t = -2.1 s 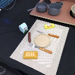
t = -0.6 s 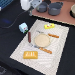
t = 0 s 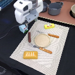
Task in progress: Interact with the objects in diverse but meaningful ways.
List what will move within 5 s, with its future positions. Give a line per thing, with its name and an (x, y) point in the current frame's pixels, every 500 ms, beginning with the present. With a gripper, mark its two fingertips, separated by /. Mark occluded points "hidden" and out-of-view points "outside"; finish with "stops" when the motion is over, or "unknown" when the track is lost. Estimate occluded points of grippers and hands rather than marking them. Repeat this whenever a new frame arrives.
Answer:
brown toy sausage: (29, 37) (29, 37) (29, 37) (29, 37) (31, 37) (32, 36) (33, 33) (35, 31) (39, 34) (43, 36) (45, 39)
gripper: (27, 24)/(35, 19) (24, 29)/(33, 25) (23, 33)/(32, 30) (24, 36)/(33, 33) (28, 37)/(34, 34) (30, 36)/(32, 35) (29, 32)/(32, 31) (34, 28)/(36, 27) (39, 30)/(41, 29) (43, 34)/(45, 34) (43, 37)/(45, 37)

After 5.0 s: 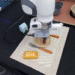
brown toy sausage: (45, 39) (44, 40) stops
yellow butter box: hidden hidden hidden hidden (50, 26) (50, 26) (50, 26) (50, 26) (50, 26) (50, 26) (50, 24)
gripper: (43, 37)/(45, 37) (41, 37)/(47, 37) (41, 36)/(51, 35) (48, 26)/(59, 24) (51, 25)/(57, 19) (52, 25)/(52, 18) (53, 24)/(52, 17) (53, 25)/(50, 18) (52, 27)/(48, 21) (51, 27)/(48, 24) (52, 24)/(50, 22)

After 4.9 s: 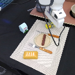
yellow butter box: (50, 25) (49, 20) (44, 20) (39, 24) (33, 30) (28, 33) (27, 34) (28, 35) (28, 37) stops
gripper: (52, 25)/(50, 23) (51, 20)/(48, 17) (45, 20)/(43, 17) (40, 24)/(39, 21) (34, 30)/(33, 26) (28, 34)/(28, 30) (28, 35)/(27, 31) (28, 36)/(27, 33) (28, 37)/(27, 31) (26, 29)/(25, 21) (20, 22)/(23, 14)

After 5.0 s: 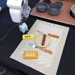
light blue milk carton: (24, 28) (24, 28) (24, 28) (24, 28) (24, 28) (24, 28) (24, 28) (24, 28) (24, 28) (28, 22) (35, 11)
gripper: (20, 22)/(23, 14) (19, 20)/(27, 15) (22, 20)/(29, 14) (23, 24)/(30, 18) (22, 26)/(29, 20) (20, 26)/(27, 20) (19, 27)/(26, 21) (20, 28)/(26, 22) (20, 28)/(25, 24) (25, 21)/(29, 17) (32, 9)/(37, 6)

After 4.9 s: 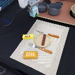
light blue milk carton: (34, 11) (39, 9) (43, 10) (46, 13) (48, 17) (49, 21) (48, 23) (47, 25) stops
gripper: (31, 10)/(35, 7) (36, 6)/(41, 4) (40, 9)/(45, 6) (42, 12)/(49, 10) (45, 15)/(51, 15) (46, 19)/(52, 19) (44, 23)/(50, 23) (45, 19)/(55, 19) (47, 6)/(57, 5) (48, 2)/outside (50, 6)/(51, 0)

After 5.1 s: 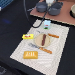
gripper: (49, 7)/(50, 1) (45, 14)/(45, 8) (39, 23)/(38, 15) (34, 34)/(33, 24) (32, 45)/(31, 34) (31, 50)/(31, 39) (31, 54)/(31, 43) (30, 60)/(31, 48) (30, 59)/(31, 51) (30, 59)/(31, 52) (32, 57)/(33, 49)

